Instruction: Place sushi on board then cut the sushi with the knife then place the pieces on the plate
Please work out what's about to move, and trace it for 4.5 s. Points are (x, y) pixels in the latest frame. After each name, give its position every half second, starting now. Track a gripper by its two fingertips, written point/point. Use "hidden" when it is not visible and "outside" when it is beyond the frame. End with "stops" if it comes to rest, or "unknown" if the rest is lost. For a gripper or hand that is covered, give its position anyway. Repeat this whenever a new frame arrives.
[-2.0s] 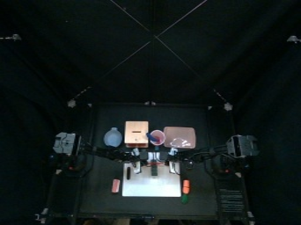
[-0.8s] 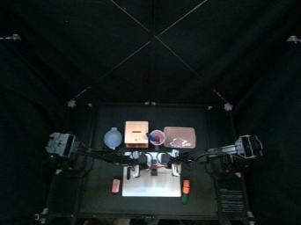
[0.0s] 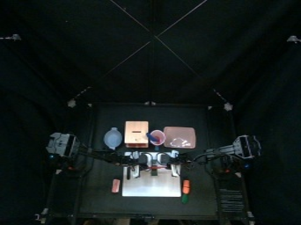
red knife: (158, 167) (158, 168) (158, 171) (158, 172) (157, 174) (157, 175) (157, 176) (157, 177) stops
left gripper: (150, 169)/(150, 167) (150, 169)/(150, 168) (149, 172)/(149, 171) (149, 173)/(149, 172) (149, 176)/(149, 174) (149, 177)/(149, 176) (149, 178)/(149, 176) (149, 178)/(149, 177) (149, 180)/(149, 178) (149, 181)/(149, 179)
right gripper: (166, 168)/(166, 166) (165, 169)/(165, 167) (164, 172)/(164, 170) (165, 172)/(165, 171) (165, 174)/(165, 172) (165, 175)/(165, 174) (164, 176)/(164, 174) (164, 177)/(164, 175) stops

